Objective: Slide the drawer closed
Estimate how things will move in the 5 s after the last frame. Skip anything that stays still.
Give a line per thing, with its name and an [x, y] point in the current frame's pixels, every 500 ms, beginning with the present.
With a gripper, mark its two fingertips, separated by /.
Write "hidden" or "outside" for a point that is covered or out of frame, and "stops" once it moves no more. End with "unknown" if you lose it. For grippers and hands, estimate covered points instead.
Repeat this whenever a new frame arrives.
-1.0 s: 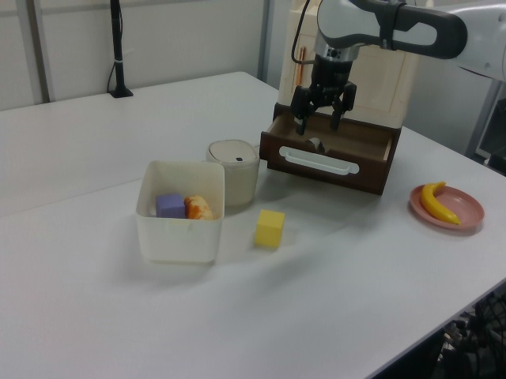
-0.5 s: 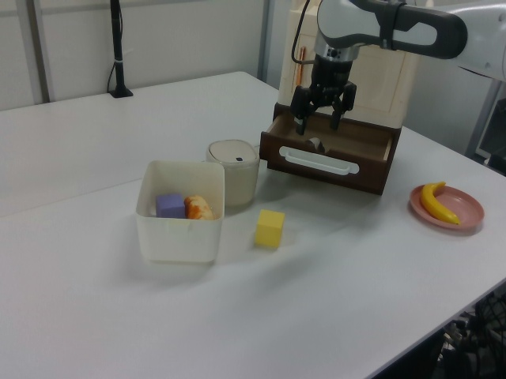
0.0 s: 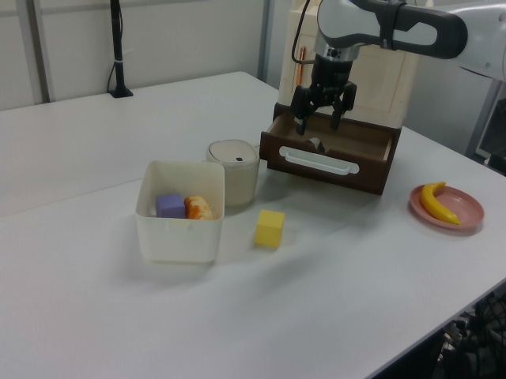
brown drawer with white handle: [328, 149] [328, 149] [328, 149] [328, 149] [328, 149] [331, 144] [334, 136] stops
gripper: [333, 128]/[302, 133] [325, 137]/[313, 139] [322, 144]/[318, 144] [316, 153]/[314, 153] [313, 168]/[311, 168] [318, 160]/[316, 160] [331, 150]/[329, 149] [333, 146]/[330, 145] [334, 140]/[325, 140] [324, 142]/[303, 147] [329, 137]/[303, 147]

